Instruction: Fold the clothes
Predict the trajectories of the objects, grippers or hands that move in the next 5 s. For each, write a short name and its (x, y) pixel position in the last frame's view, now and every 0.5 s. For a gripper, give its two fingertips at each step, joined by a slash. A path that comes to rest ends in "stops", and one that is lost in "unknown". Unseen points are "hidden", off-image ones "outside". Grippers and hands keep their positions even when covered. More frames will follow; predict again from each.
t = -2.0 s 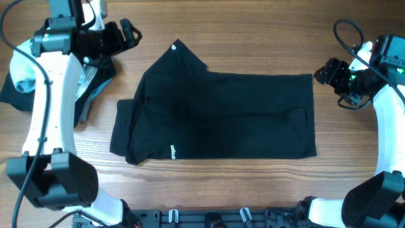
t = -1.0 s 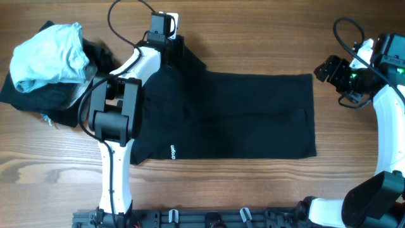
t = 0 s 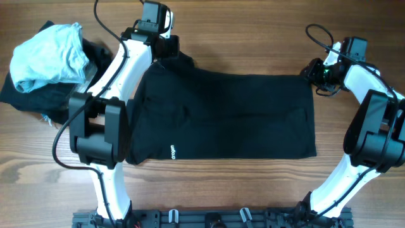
black shirt with white logo: (213, 114) (213, 115) (213, 124) (212, 128) (212, 129) (207, 129) (199, 130) (194, 130) (198, 127) (231, 119) (220, 121)
robot's left gripper: (170, 49)/(170, 49) (161, 55)/(161, 55) (137, 90)/(138, 90) (141, 121)/(142, 121) (136, 131)/(146, 130) (143, 119)/(154, 118) (139, 125)/(139, 125) (128, 124)/(136, 119) (121, 109)/(132, 103) (114, 101)/(126, 95) (113, 101)/(127, 95)
robot's right gripper: (301, 73)/(310, 79) (309, 77)/(309, 77) (327, 96)/(327, 96) (322, 114)/(322, 114) (311, 120)/(324, 129) (311, 106)/(329, 118) (309, 113)/(332, 127) (278, 119)/(295, 129) (280, 123)/(281, 123) (303, 95)/(303, 96) (231, 102)/(232, 102)

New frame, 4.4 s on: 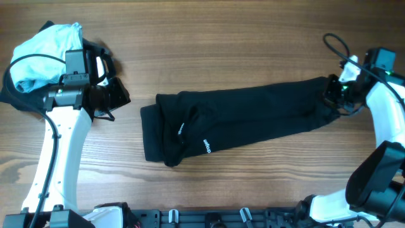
black shirt with white logo: (233, 118) (222, 121) (211, 123) (206, 124) (206, 124) (206, 124) (209, 124) (212, 123) (205, 120) (214, 117) (226, 118)
robot's left gripper: (114, 101)/(126, 95) (113, 101)/(127, 95) (113, 101)/(127, 95) (113, 101)/(127, 95) (113, 101)/(127, 94) (120, 120)/(145, 107) (146, 132)/(170, 123) (157, 129)/(173, 123) (168, 144)/(168, 144) (196, 105)/(197, 105) (240, 107)/(249, 108)
robot's right gripper: (316, 95)/(316, 95) (239, 97)/(239, 97) (221, 106)/(236, 106) (229, 126)/(231, 126) (232, 100)/(235, 100) (208, 108)/(212, 107) (250, 123)/(253, 123) (251, 129)/(253, 130) (251, 131)/(252, 131) (253, 124)/(256, 125) (258, 118)/(269, 123)

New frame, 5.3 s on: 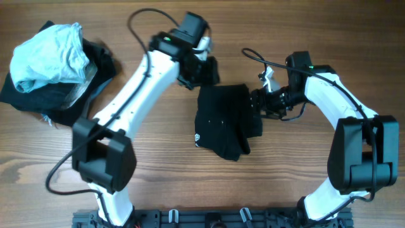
black shirt with white logo: (227, 120) (227, 120) (228, 110) (229, 107) (230, 109) (223, 99) (213, 84) (206, 73) (206, 73) (208, 71) (178, 52)
robot's left gripper: (204, 83)/(218, 81) (187, 76)/(201, 74) (188, 73)/(202, 70) (183, 76)/(200, 73) (185, 93)/(198, 91) (215, 116)/(220, 116) (176, 69)/(184, 66) (170, 91)/(194, 80) (174, 96)/(196, 82) (200, 78)/(215, 67) (180, 76)/(182, 74)
robot's right gripper: (240, 110)/(253, 114) (230, 107)/(246, 111) (237, 86)/(237, 86) (251, 82)/(272, 88) (240, 100)/(240, 100) (244, 95)/(246, 96) (251, 83)/(256, 84) (227, 64)/(232, 64) (224, 75)/(228, 76) (224, 76)/(228, 77) (236, 74)/(239, 75)

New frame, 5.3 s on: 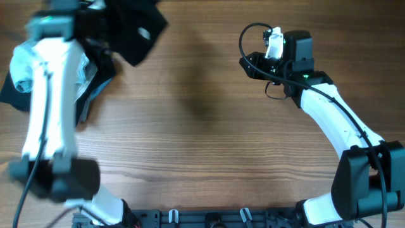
black shirt with white logo: (132, 27) (85, 51) (52, 67) (49, 68) stops
robot's left gripper: (118, 21)/(121, 19) (44, 75)/(59, 60) (1, 82)/(21, 52) (41, 76)/(52, 65) (10, 99)/(42, 70) outside/(34, 117) outside/(47, 155) (9, 198)/(63, 166) (9, 198)/(63, 166) (9, 198)/(63, 166) outside/(54, 145)
robot's right gripper: (241, 61)/(245, 62) (238, 63)/(242, 63) (237, 66)/(241, 67) (236, 66)/(241, 67) (261, 47)/(279, 42) (270, 53)/(305, 47) (294, 51)/(331, 53) (319, 119)/(358, 116) (298, 113)/(330, 119) stops

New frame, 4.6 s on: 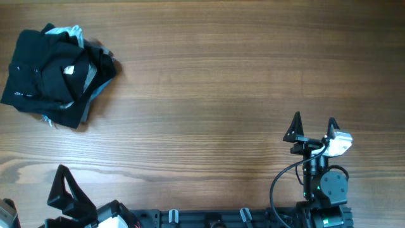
robot's left gripper: (9, 198)/(63, 166) (5, 136)/(72, 130) (74, 96)/(118, 103) (103, 117)/(138, 125) (103, 118)/(139, 126) (108, 115)/(143, 120) (110, 126)/(140, 123) (108, 114)/(138, 113) (112, 122)/(141, 119) stops
robot's right gripper: (298, 113)/(330, 119) (298, 113)/(330, 119) (298, 113)/(330, 119) (298, 113)/(330, 119) (298, 113)/(330, 119) (298, 113)/(330, 119) (298, 113)/(330, 119) (305, 112)/(337, 120) (315, 112)/(347, 123) stops

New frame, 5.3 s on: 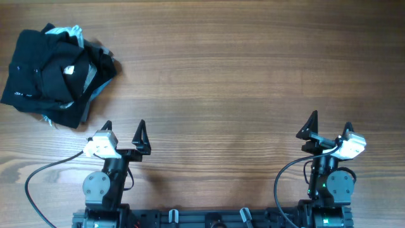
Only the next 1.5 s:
robot's right gripper: (315, 112)/(347, 123) (288, 117)/(323, 115) (281, 120)/(315, 114) (281, 120)/(316, 114)

